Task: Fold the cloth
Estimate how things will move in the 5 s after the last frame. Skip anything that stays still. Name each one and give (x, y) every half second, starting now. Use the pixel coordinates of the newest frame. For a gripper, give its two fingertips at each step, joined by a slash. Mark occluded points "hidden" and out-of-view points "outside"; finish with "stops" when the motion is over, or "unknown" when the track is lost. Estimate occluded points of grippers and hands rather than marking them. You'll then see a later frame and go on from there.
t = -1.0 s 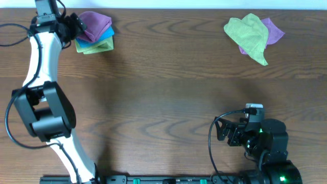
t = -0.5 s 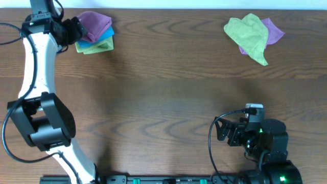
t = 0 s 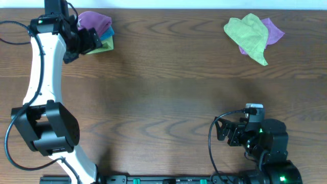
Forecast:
robot's left gripper: (79, 56)/(100, 46) (81, 69)/(103, 61) (79, 96)/(102, 90) (83, 120)/(106, 115) (87, 119)/(111, 118) (85, 116)/(110, 118) stops
robot's right gripper: (215, 118)/(238, 119) (215, 118)/(238, 119) (215, 118)/(238, 119) (215, 118)/(238, 119) (215, 118)/(238, 119) (215, 118)/(238, 119) (215, 118)/(238, 119) (216, 119)/(239, 120) (226, 125)/(252, 125) (226, 129)/(253, 128) (229, 129)/(255, 129)

